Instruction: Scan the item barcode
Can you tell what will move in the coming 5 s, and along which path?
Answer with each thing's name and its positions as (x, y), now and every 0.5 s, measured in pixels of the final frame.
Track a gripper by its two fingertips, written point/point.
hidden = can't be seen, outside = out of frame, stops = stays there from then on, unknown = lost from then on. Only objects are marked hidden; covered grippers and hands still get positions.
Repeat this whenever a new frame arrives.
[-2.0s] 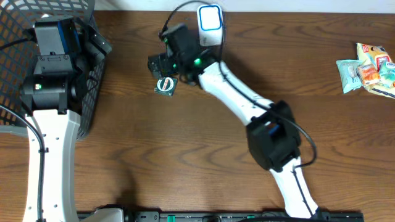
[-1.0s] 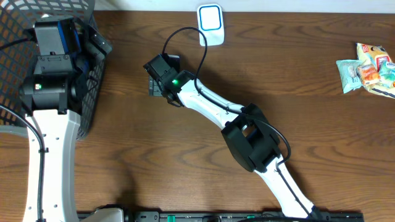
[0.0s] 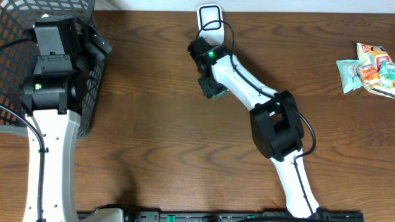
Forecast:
small dark green box with round white label: (218, 89) (225, 93) (225, 93) (225, 93) (225, 93) (225, 93) (225, 93) (226, 94) (227, 94) stops
right gripper: (214, 94)/(216, 75) (222, 96)/(233, 78) (216, 84)/(236, 67) (215, 80)/(239, 79) (214, 77)/(241, 90) (214, 82)/(241, 95) (215, 84)/(240, 96) (217, 87)/(240, 97) (218, 88)/(240, 97) stops

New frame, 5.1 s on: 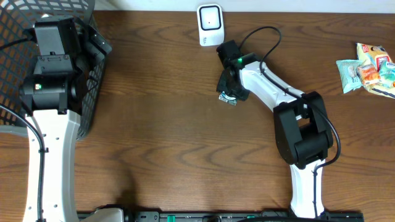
small dark green box with round white label: (230, 95) (222, 67) hidden hidden hidden hidden hidden (365, 44) (367, 59) (370, 73) hidden
right gripper: (221, 89)/(239, 95) (215, 57)/(232, 59) (214, 30)/(232, 30) (210, 16)/(229, 16) (207, 20)/(225, 20) (210, 16)/(228, 16) (281, 23)/(298, 24) (357, 39)/(373, 47) (361, 43)/(382, 55) (364, 47)/(391, 64) (346, 73)/(375, 86)

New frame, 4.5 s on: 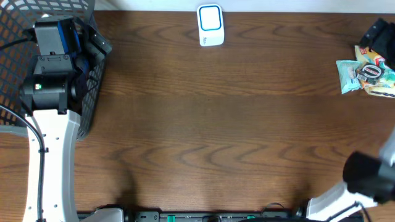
right gripper: (364, 47)/(391, 64) (346, 73)/(375, 86) (327, 99)/(359, 108) (312, 120)/(346, 126) (312, 120)/(346, 126) (313, 111)/(347, 122) (301, 118)/(336, 126) (291, 121)/(329, 125) (289, 120)/(327, 122) stops

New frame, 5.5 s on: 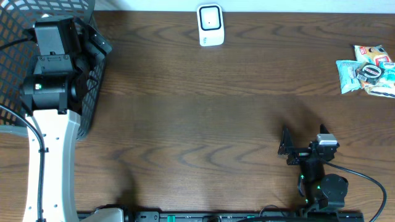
left gripper: (54, 36)/(90, 55) (54, 36)/(90, 55) (54, 36)/(90, 55) (54, 36)/(90, 55) (54, 36)/(90, 55) (54, 36)/(90, 55) (54, 36)/(90, 55) (54, 36)/(90, 55) (60, 29)/(96, 49) (76, 37)/(115, 54) (98, 56)/(143, 68)

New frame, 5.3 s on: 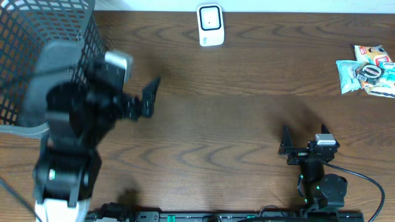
left gripper: (112, 67)/(160, 76) (112, 86)/(156, 97) (113, 106)/(152, 117) (108, 115)/(146, 122) (105, 116)/(143, 120) (108, 119)/(144, 121) (111, 122)/(146, 125) stops

